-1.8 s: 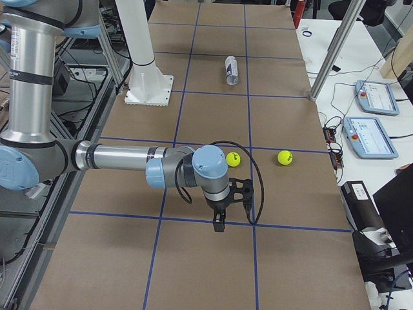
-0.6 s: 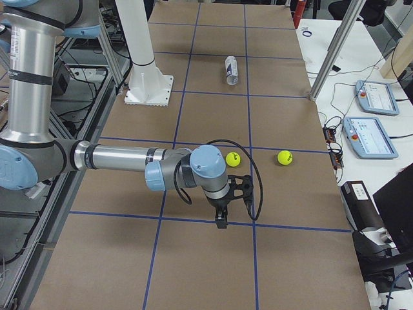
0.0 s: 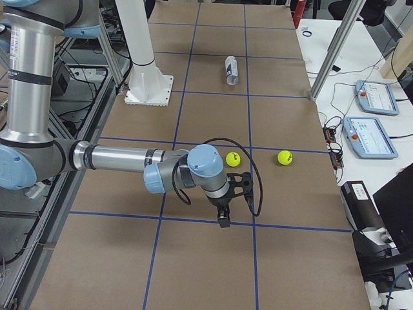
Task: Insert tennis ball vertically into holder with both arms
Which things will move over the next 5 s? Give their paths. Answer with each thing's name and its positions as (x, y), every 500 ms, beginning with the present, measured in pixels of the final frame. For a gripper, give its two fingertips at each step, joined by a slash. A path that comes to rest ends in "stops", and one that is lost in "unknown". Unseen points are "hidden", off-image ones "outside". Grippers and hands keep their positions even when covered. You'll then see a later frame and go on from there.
robot's left gripper: outside outside outside (255, 0)/(244, 3) (250, 22)/(238, 23) (245, 33)/(231, 33) (246, 43)/(231, 44) (238, 58)/(224, 60) (241, 67)/(227, 69) (243, 71)/(229, 73) (240, 73)/(227, 75)

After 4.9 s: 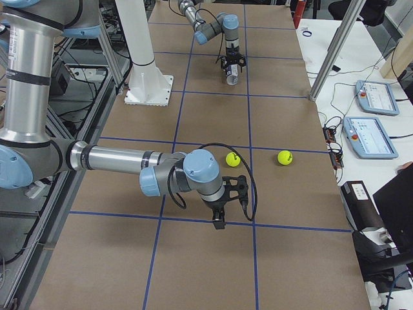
clear tennis ball can: (232, 70) (232, 70) (231, 70) (231, 70) (230, 71) (230, 71) (230, 71) (231, 67) (232, 63) stops
robot's left gripper: (241, 73)/(227, 75) (239, 75)/(226, 76) (239, 77)/(225, 78) (237, 79)/(224, 80) (237, 80)/(224, 82) (237, 81)/(224, 82) (237, 82)/(225, 83) (239, 79)/(227, 80) (241, 70)/(229, 72) (238, 65)/(226, 67) (238, 65)/(224, 67)

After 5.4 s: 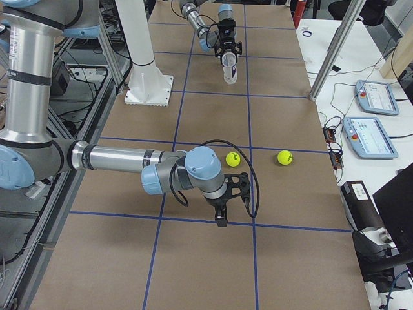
clear tennis ball can: (230, 68) (227, 72) (224, 76) (225, 78) (229, 77) (229, 76) (228, 76) (226, 77) (224, 78) stops
robot's right gripper: (225, 197)/(226, 221) (224, 195)/(226, 219) (224, 189)/(227, 213) (226, 182)/(229, 206) (229, 172)/(230, 196) (231, 148)/(230, 168) (235, 143)/(234, 160) (237, 141)/(237, 158) stops

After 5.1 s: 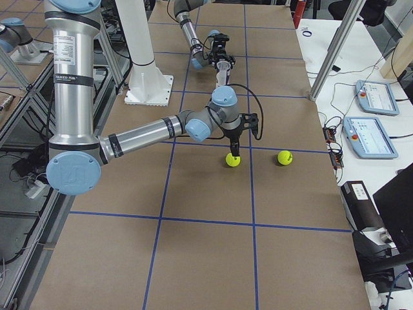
yellow tennis ball: (233, 160) (233, 160) (233, 160) (233, 160) (233, 159) (233, 158) (233, 157) (233, 156) (236, 120) (238, 83) (235, 57)
robot's right gripper: (237, 139)/(238, 156) (237, 139)/(238, 155) (237, 139)/(238, 156) (241, 139)/(241, 155) (241, 136)/(241, 151) (237, 144)/(237, 158) (235, 152)/(236, 166) (235, 152)/(236, 162) (240, 113)/(241, 123) (243, 75)/(242, 84) (238, 52)/(235, 61)

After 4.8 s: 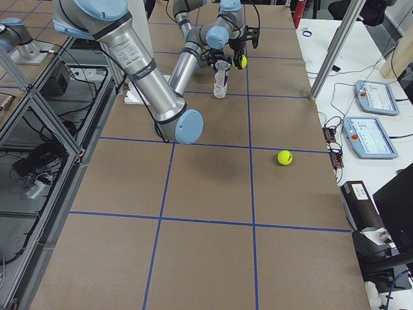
yellow tennis ball: (240, 61) (228, 52) (225, 54) (222, 67) (220, 81) (217, 93) stops
robot's right gripper: (242, 59)/(240, 69) (231, 49)/(228, 58) (227, 55)/(224, 63) (226, 56)/(222, 64) (225, 54)/(221, 64) (231, 53)/(228, 63) (250, 73)/(252, 85) (287, 120)/(293, 134) (300, 149)/(306, 163) (293, 149)/(297, 163) (285, 152)/(290, 167)

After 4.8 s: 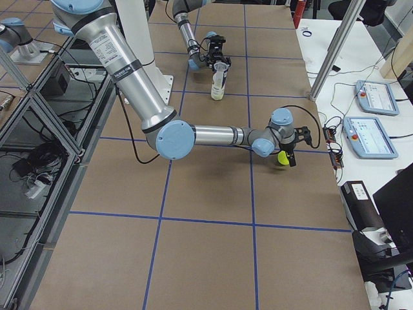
yellow tennis ball: (285, 158) (285, 157) (285, 155) (268, 120) (252, 84) (237, 62) (223, 55) (220, 57) (220, 62) (220, 67) (219, 73)
robot's right gripper: (288, 151)/(292, 166) (284, 152)/(289, 167) (285, 151)/(288, 161) (282, 122)/(285, 133) (260, 81)/(258, 91) (235, 56)/(231, 65) (224, 52)/(220, 60) (224, 52)/(220, 61) (224, 50)/(220, 62) stops

